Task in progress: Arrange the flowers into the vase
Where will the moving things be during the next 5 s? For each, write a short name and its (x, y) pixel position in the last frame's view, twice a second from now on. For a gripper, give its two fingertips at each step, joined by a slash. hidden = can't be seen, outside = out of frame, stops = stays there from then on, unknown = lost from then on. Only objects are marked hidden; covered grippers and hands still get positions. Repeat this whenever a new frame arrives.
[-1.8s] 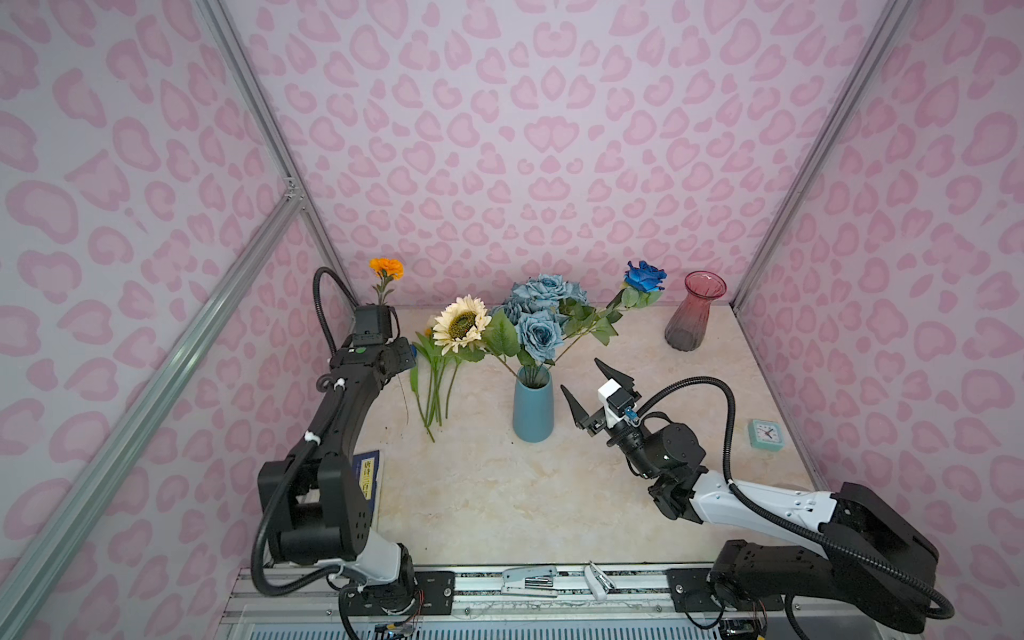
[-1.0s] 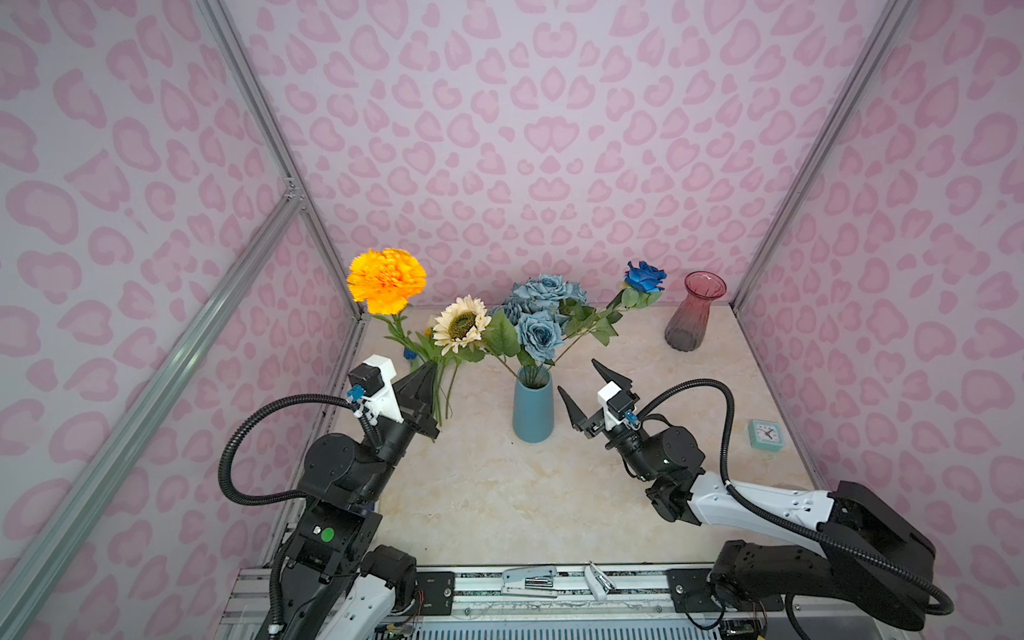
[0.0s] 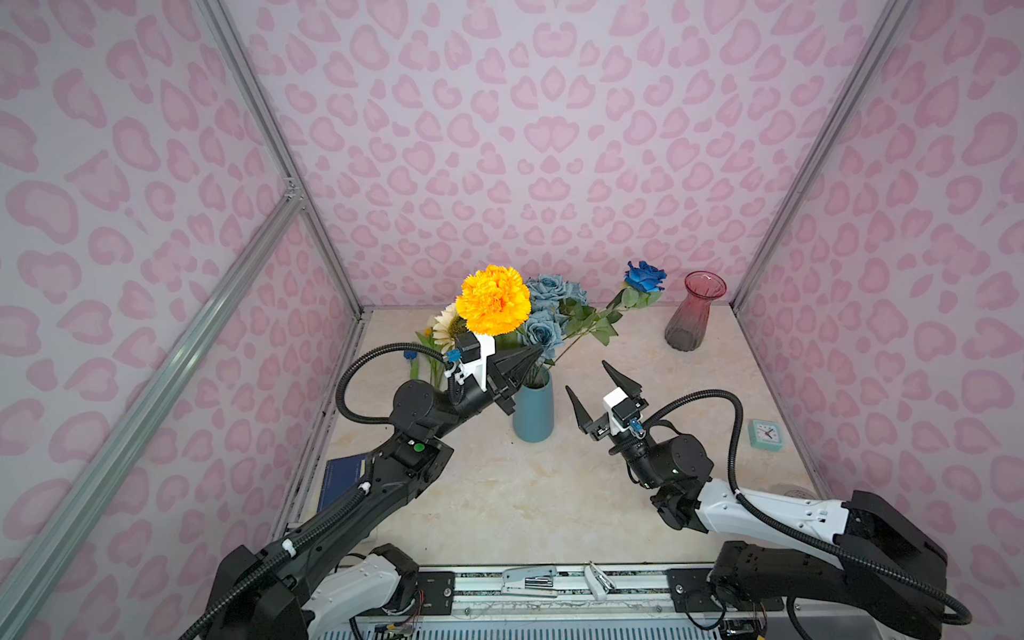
orange marigold flower: (496, 315) (534, 308) (534, 313) (533, 317) (510, 378) (503, 373) (512, 380) (521, 392) (523, 400) stops
robot's left gripper: (541, 348)/(542, 348) (538, 338)/(539, 339) (536, 351)/(537, 351) (526, 351)/(537, 360) (530, 361)/(533, 363) (532, 368)/(534, 369) (531, 372)/(536, 377) (510, 367)/(527, 381) (505, 389)/(508, 391) (438, 382)/(450, 384) (414, 373)/(429, 367)

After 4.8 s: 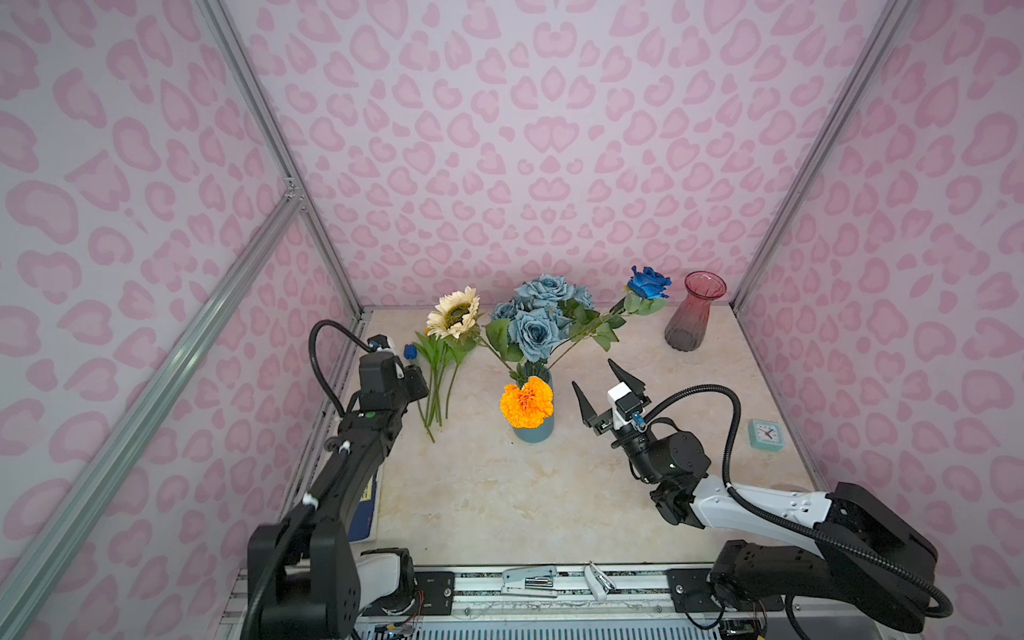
blue tulip: (416, 381) (416, 381) (416, 381) (418, 380) (418, 378) (418, 378) (416, 379) (417, 372) (422, 357) (426, 342) (464, 334)
robot's left gripper: (406, 375)/(421, 370) (408, 381)/(422, 376) (408, 402)/(418, 399) (418, 396)/(419, 395) (404, 384)/(405, 384) (412, 393)/(423, 390) (416, 392)/(417, 391) (402, 375)/(403, 374) (424, 359)/(426, 359) (441, 376)/(443, 378) (490, 373)/(490, 375)
robot's right gripper: (574, 382)/(607, 361) (577, 381)/(611, 361) (577, 381)/(611, 361) (578, 381)/(612, 361) (578, 380)/(612, 360) (579, 380)/(612, 360) (579, 380)/(612, 360) (579, 380)/(612, 360) (584, 377)/(618, 351) (557, 395)/(577, 348) (505, 407)/(508, 367)

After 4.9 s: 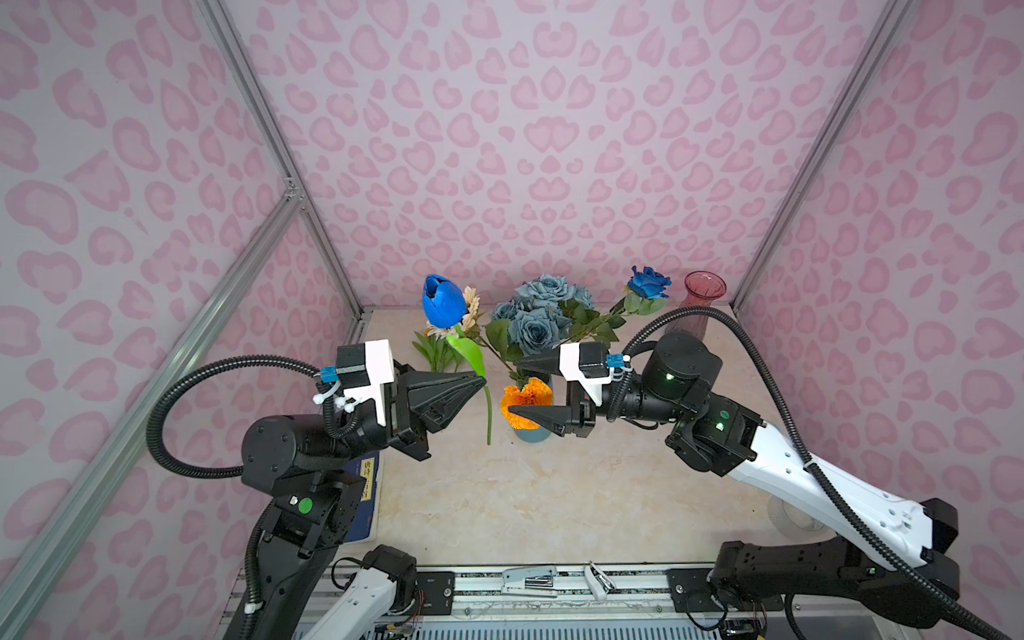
orange marigold flower: (526, 400) (526, 400) (528, 400) (555, 395) (557, 389) (551, 383) stops
blue tulip: (461, 334) (484, 330) (489, 328) (548, 286) (606, 273) (659, 269) (635, 305) (608, 319) (587, 320) (559, 332) (558, 358)
robot's left gripper: (483, 373)/(484, 375) (502, 368)/(502, 370) (504, 363)/(505, 365) (470, 332)/(502, 394) (463, 330)/(502, 364) (438, 351)/(480, 370) (439, 365)/(480, 379) (439, 364)/(480, 377) (448, 366)/(487, 380) stops
robot's right gripper: (509, 408)/(513, 365) (499, 402)/(499, 378) (500, 379)/(500, 376) (534, 344)/(534, 342) (583, 315)/(583, 313) (639, 310)/(640, 309) (604, 359)/(605, 358) (588, 340)/(589, 340) (566, 349)/(566, 349) (556, 355)/(557, 354) (545, 366)/(557, 354)

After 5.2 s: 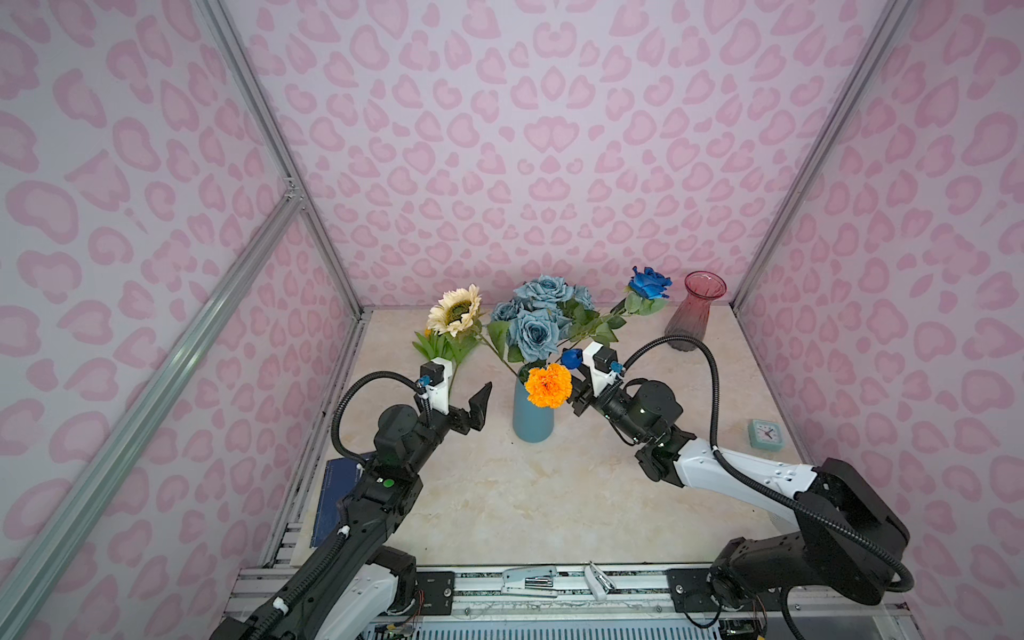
orange marigold flower: (547, 386) (544, 387) (541, 387) (552, 382) (567, 376) (573, 376) (573, 378) (574, 378) (564, 363) (559, 304) (558, 276)
blue tulip: (562, 370) (552, 378) (550, 379) (554, 379) (557, 374) (559, 371) (560, 367) (557, 364) (550, 351) (547, 298) (542, 276)
teal vase with flowers: (533, 405) (533, 405) (533, 405) (535, 405) (538, 405) (539, 405) (539, 406) (539, 406) (537, 395) (533, 338) (526, 312)
robot's left gripper: (452, 370)/(490, 384) (474, 393)/(509, 412) (487, 387)/(522, 407) (504, 375)/(537, 397) (515, 368)/(545, 392) (523, 380)/(551, 405) (533, 374)/(560, 398) (538, 370)/(562, 392) (538, 367)/(561, 389) (534, 302)/(557, 321) (522, 277)/(544, 293)
robot's right gripper: (549, 364)/(562, 351) (561, 375)/(583, 354) (567, 385)/(601, 351) (584, 369)/(621, 334) (591, 370)/(628, 339) (591, 371)/(628, 342) (594, 370)/(631, 341) (599, 369)/(637, 340) (598, 368)/(636, 339) (602, 366)/(641, 337) (613, 369)/(653, 339)

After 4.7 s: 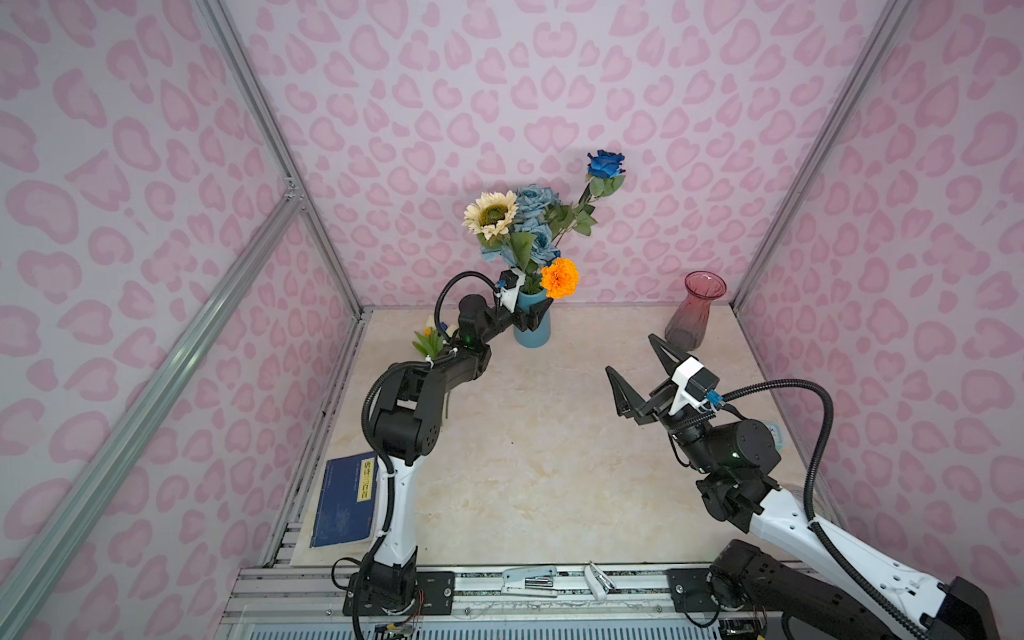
orange marigold flower: (557, 280) (558, 274) (552, 253) stops
pink glass vase: (693, 310) (693, 310) (693, 310) (693, 310) (693, 310) (693, 310) (693, 310) (692, 310) (689, 311) (673, 322) (605, 360)
robot's left gripper: (529, 278)/(552, 297) (523, 278)/(544, 295) (517, 274)/(542, 292) (505, 282)/(531, 303) (504, 317)/(533, 341) (513, 350)/(543, 381) (516, 363)/(545, 395) (515, 371)/(544, 403) (512, 369)/(542, 399) (499, 363)/(534, 388) (456, 364)/(495, 377)
robot's right gripper: (608, 366)/(648, 337) (615, 369)/(655, 340) (610, 369)/(651, 340) (619, 346)/(659, 327) (692, 287)/(734, 293) (699, 302)/(738, 305) (686, 305)/(723, 303) (682, 293)/(717, 291) (681, 289)/(702, 288) (667, 302)/(688, 298) (588, 349)/(607, 336)

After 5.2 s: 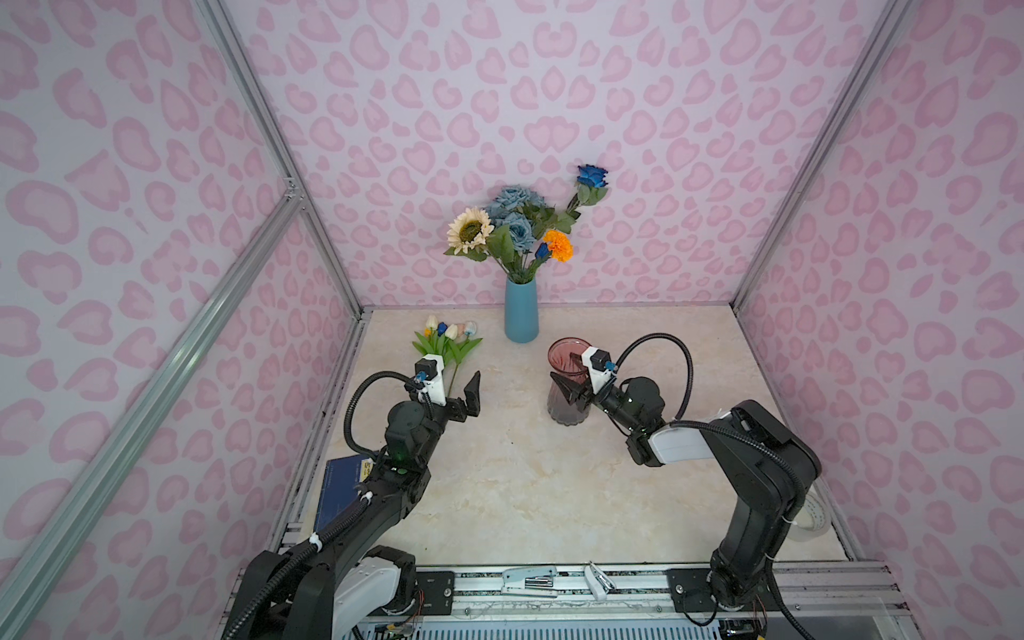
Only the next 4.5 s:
pink glass vase: (570, 381) (541, 400) (541, 401) (550, 403) (564, 401) (546, 387) (532, 382) stops
robot's left gripper: (437, 367)/(478, 373) (420, 365)/(450, 362) (415, 367)/(444, 363) (415, 364)/(445, 361) (414, 369)/(442, 366) (410, 367)/(438, 364) (408, 367)/(437, 365) (408, 368)/(438, 366) (409, 366)/(439, 363) (418, 372)/(439, 371)
robot's right gripper: (554, 371)/(570, 355) (522, 394)/(537, 375) (522, 396)/(536, 378) (530, 396)/(552, 371) (546, 392)/(568, 366) (544, 386)/(559, 370) (518, 374)/(531, 358) (517, 389)/(542, 361) (533, 406)/(558, 376) (553, 393)/(582, 362)

